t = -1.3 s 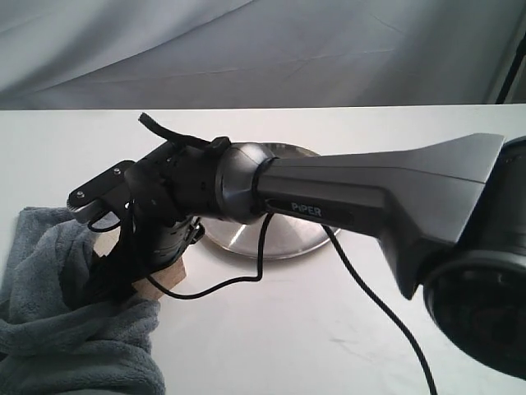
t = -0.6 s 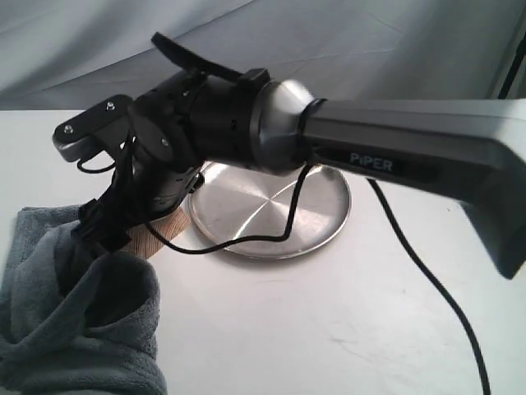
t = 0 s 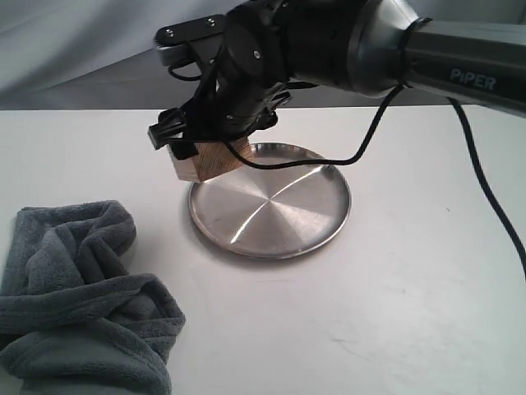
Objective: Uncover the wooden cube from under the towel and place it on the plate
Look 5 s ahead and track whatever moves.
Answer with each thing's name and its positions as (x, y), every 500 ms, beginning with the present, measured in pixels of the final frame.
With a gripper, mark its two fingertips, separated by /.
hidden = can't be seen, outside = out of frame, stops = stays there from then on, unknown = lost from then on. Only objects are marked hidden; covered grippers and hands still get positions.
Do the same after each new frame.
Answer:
wooden cube: (210, 148) (249, 108) (277, 131) (283, 172) (279, 187) (275, 195) stops
robot's right gripper: (176, 151)/(232, 132) (213, 102)/(271, 96) (254, 132)/(310, 129) (255, 167)/(307, 162) (250, 180)/(301, 174) (245, 191)/(296, 183) (243, 192)/(297, 183) (229, 140)/(297, 129) (201, 133)/(236, 126) (243, 122)/(253, 98) (409, 80)/(409, 79)

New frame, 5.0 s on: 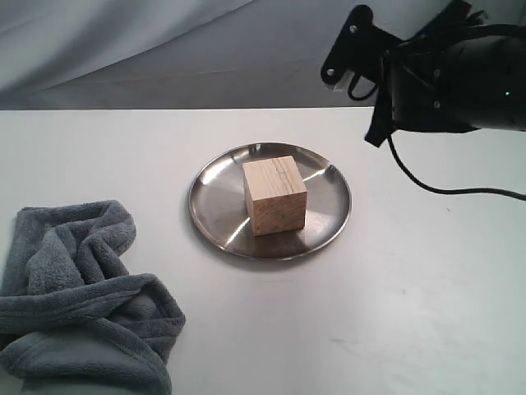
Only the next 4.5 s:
robot's right gripper: (409, 80)/(409, 79) (500, 214)/(500, 214) outside outside outside outside outside outside outside outside

